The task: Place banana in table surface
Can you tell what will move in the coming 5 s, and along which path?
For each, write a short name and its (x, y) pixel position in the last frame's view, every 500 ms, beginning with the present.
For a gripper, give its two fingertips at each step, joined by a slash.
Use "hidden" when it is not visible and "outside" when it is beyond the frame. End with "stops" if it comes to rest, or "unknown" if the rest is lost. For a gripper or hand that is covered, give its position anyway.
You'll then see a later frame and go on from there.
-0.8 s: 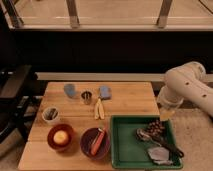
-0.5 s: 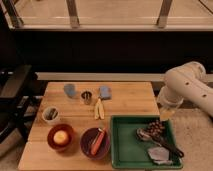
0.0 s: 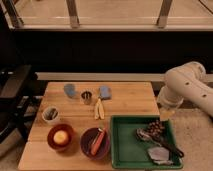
robot's right gripper: (164, 121)/(159, 101) (164, 121)/(159, 101) (164, 121)/(159, 101) (161, 117)/(152, 98) (148, 108)/(134, 93) (137, 103)/(121, 92) (137, 103)/(120, 93) (122, 103)/(105, 97) (111, 105)/(94, 101) (108, 105)/(92, 101) (106, 107)/(91, 104)

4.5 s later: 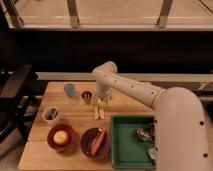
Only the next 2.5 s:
yellow banana bunch: (99, 110) (103, 108) (106, 107) (109, 105) (126, 96) (130, 96)
robot's right gripper: (108, 105)/(92, 101) (106, 107)/(91, 104) (101, 107)/(98, 107) (111, 101)/(110, 101) (130, 93)/(129, 92) (135, 95)/(131, 92)

